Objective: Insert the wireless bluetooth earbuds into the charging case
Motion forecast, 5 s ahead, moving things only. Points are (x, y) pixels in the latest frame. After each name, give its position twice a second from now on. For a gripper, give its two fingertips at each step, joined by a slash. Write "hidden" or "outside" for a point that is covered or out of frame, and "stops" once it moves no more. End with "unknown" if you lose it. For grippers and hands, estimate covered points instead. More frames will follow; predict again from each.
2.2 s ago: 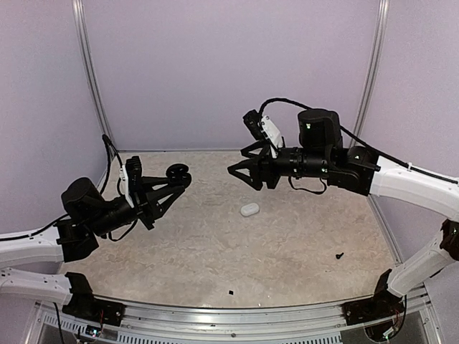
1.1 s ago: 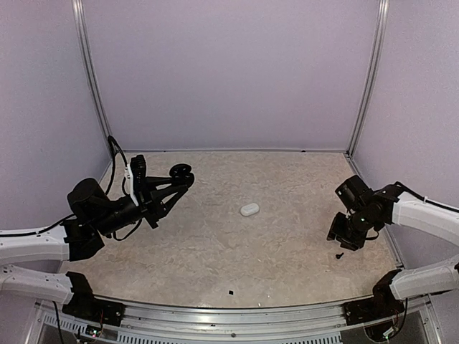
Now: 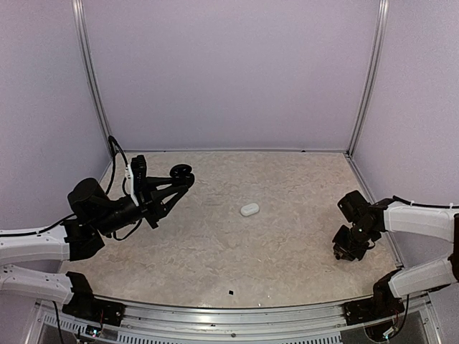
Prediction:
black round charging case: (182, 176) (182, 175) (177, 173) (174, 172) (173, 171) (173, 171) (173, 171) (172, 171) (172, 171) (171, 171) (177, 184)
black earbud: (339, 256) (306, 244) (256, 235) (240, 238) (234, 244) (232, 244) (232, 244) (232, 244) (231, 243) (230, 242) (231, 230)
robot's left gripper: (182, 180)/(185, 186) (182, 180)/(185, 186) (176, 177)/(179, 183) (174, 176)/(178, 182) (174, 176)/(177, 182) (173, 176)/(177, 182) (173, 176)/(177, 182) (172, 176)/(176, 182) (172, 176)/(176, 182) (171, 175)/(175, 181) (176, 187)/(179, 194)
robot's right gripper: (336, 251)/(342, 256) (321, 243)/(322, 244) (251, 230)/(251, 230) (235, 239)/(235, 238) (230, 240)/(236, 231) (238, 238)/(246, 228) (235, 244)/(242, 234) (233, 251)/(239, 242) (229, 248)/(234, 242) (231, 246)/(234, 242) (232, 232)/(234, 228)

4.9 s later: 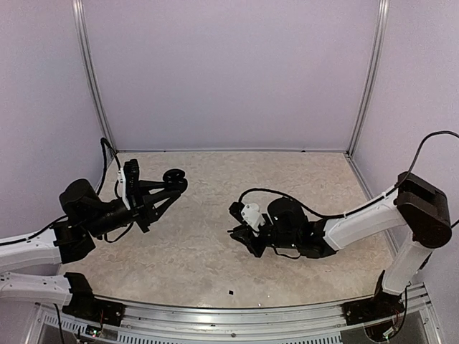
black round charging case: (175, 181) (188, 205) (194, 219) (202, 229) (204, 233) (206, 235) (207, 237) (208, 239) (209, 241) stops
black earbud: (232, 232) (227, 216) (222, 235) (219, 237) hidden hidden hidden hidden hidden hidden hidden
robot's left gripper: (175, 185)/(178, 192) (187, 208)/(188, 216) (193, 222)/(193, 231) (200, 232)/(199, 241) (203, 236)/(201, 245) (205, 238)/(203, 246) (206, 240)/(204, 249) (207, 242)/(205, 250) (207, 244)/(205, 253) stops
robot's right gripper: (232, 236)/(234, 232) (229, 221)/(231, 216) (226, 241)/(226, 234) (225, 241)/(225, 234) (224, 244)/(224, 237) (221, 245)/(220, 238) (218, 244)/(217, 237) (220, 248)/(219, 241) (218, 250)/(217, 244) (215, 254)/(214, 247) (215, 254)/(213, 247)

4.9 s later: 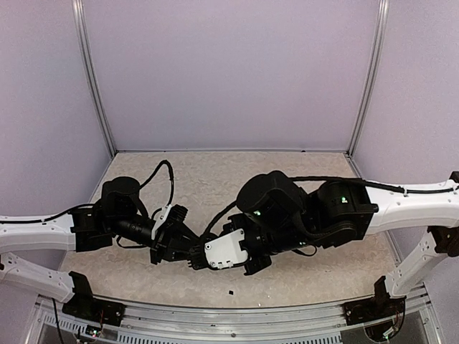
black round charging case: (209, 244) (209, 244) (209, 243) (207, 237) (203, 225) (193, 202) (189, 190) (188, 189) (190, 190) (194, 194) (197, 200)
robot's left gripper: (207, 248)/(205, 256) (207, 248)/(205, 256) (207, 247)/(205, 255) (205, 239)/(203, 247) (203, 228)/(202, 236) (192, 204)/(192, 213) (189, 193)/(191, 202) (189, 192)/(191, 200) (191, 194)/(193, 202) (193, 197)/(195, 205) (198, 204)/(199, 213)
robot's right gripper: (215, 254)/(213, 247) (215, 254)/(213, 244) (215, 253)/(212, 239) (212, 257)/(206, 230) (210, 245)/(209, 211) (220, 194)/(233, 165) (213, 182)/(218, 170) (202, 192)/(204, 184) (199, 193)/(200, 189) (200, 201)/(202, 192) (210, 190)/(218, 157)

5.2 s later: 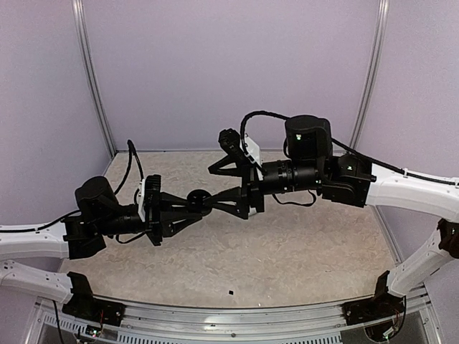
black round charging case: (199, 203) (200, 203) (199, 202) (199, 191) (205, 174) (212, 174) (219, 197) (220, 202) stops
robot's left gripper: (199, 206)/(200, 215) (200, 206)/(201, 215) (198, 202)/(199, 210) (198, 190)/(200, 196) (201, 176)/(203, 178) (212, 181)/(216, 180) (219, 202)/(223, 200) (218, 206)/(222, 205) (201, 203)/(222, 200) (178, 150)/(202, 147) (143, 160)/(168, 156)
robot's right gripper: (205, 201)/(211, 170) (203, 214)/(203, 191) (205, 212)/(204, 196) (217, 206)/(219, 178) (224, 196)/(234, 164) (226, 197)/(238, 166) (231, 199)/(244, 167) (233, 200)/(246, 168) (236, 192)/(250, 161) (255, 166)/(274, 145) (284, 177)/(304, 173)

